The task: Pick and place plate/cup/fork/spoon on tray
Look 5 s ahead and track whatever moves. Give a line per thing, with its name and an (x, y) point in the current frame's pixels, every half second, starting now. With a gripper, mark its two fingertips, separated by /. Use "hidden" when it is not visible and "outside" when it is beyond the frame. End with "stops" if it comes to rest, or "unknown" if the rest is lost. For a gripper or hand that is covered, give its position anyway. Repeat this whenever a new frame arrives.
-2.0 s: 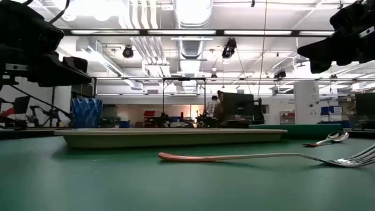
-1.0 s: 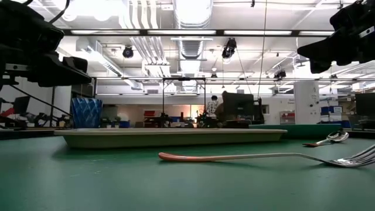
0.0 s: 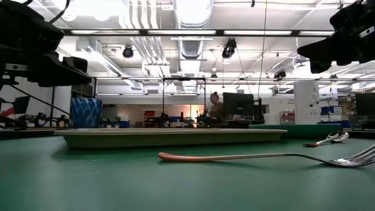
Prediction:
left gripper: (91, 80)/(88, 78) (93, 49)/(91, 49) (96, 18)/(94, 20) (92, 4)/(90, 6) (91, 0)/(88, 0) (115, 15)/(113, 16) (138, 43)/(136, 44) (133, 60)/(131, 60) (100, 80)/(98, 80) (92, 90)/(90, 89) (99, 93)/(97, 94)
right gripper: (298, 50)/(300, 53) (299, 34)/(301, 36) (299, 17)/(302, 19) (304, 4)/(305, 6) (313, 0)/(316, 0) outside outside outside outside outside outside

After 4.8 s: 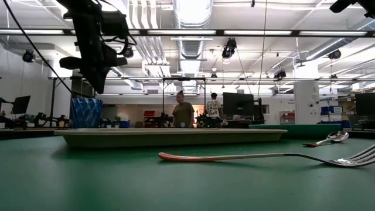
blue patterned cup: (87, 115) (87, 115) (87, 115) (87, 115) (87, 115) (87, 115) (87, 115) (87, 115) (84, 115) (80, 114) (77, 111)
left gripper: (101, 93)/(99, 93) (97, 94)/(94, 95) (97, 94)/(92, 96) (96, 95)/(90, 97) (96, 96)/(90, 97) (95, 99)/(88, 101) (93, 103)/(86, 105) (93, 103)/(86, 105) (90, 107)/(86, 108) (88, 107)/(87, 107) (88, 104)/(86, 104)

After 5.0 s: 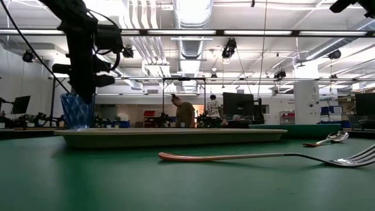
blue patterned cup: (77, 111) (96, 101) (122, 76) (134, 62) (157, 67) (134, 79) (123, 84) (119, 93) (117, 100) (114, 100) (109, 101)
left gripper: (88, 104)/(86, 104) (107, 90)/(105, 90) (129, 63)/(127, 62) (138, 45)/(137, 44) (162, 48)/(161, 47) (142, 64)/(141, 63) (132, 71)/(131, 70) (128, 80)/(127, 79) (125, 88)/(124, 87) (122, 89)/(121, 88) (117, 88)/(116, 87)

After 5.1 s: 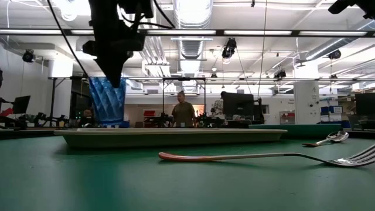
blue patterned cup: (108, 101) (108, 105) (108, 109) (108, 112) (105, 112) stops
left gripper: (116, 88)/(115, 87) (116, 92)/(115, 91) (116, 97)/(115, 96) (116, 100)/(115, 99) (113, 100)/(112, 99) (112, 100)/(111, 99) (112, 100)/(111, 99) (112, 100)/(111, 99) (111, 100)/(112, 99) (110, 98)/(115, 98) (114, 87)/(119, 88)

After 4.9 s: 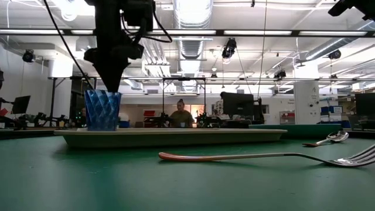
left gripper: (110, 92)/(115, 93) (128, 68)/(133, 67) (150, 55)/(154, 53) (163, 41)/(167, 38) (144, 28)/(148, 23) (134, 30)/(138, 27) (133, 33)/(137, 30) stops
right gripper: outside outside outside outside (285, 2)/(287, 3) (254, 26)/(256, 27) (250, 55)/(252, 55) (255, 80)/(257, 80) (268, 105)/(270, 105) (273, 115)/(272, 114) (280, 123)/(276, 119)

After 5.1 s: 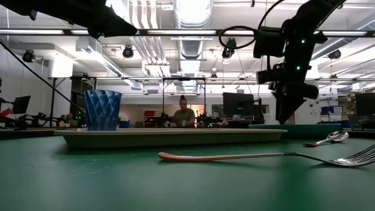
green plate: (295, 131) (295, 131) (295, 131) (294, 131) (289, 128) (282, 124) (274, 118) (271, 115) (260, 104) (247, 93) (236, 86)
right gripper: (282, 124)/(277, 120) (285, 129)/(280, 123) (288, 134)/(283, 126) (290, 134)/(286, 130) (287, 133)/(285, 130) (280, 128)/(279, 126) (271, 117)/(271, 114) (268, 114)/(268, 112) (258, 104)/(258, 101) (245, 90)/(246, 87) (237, 82)/(237, 80)

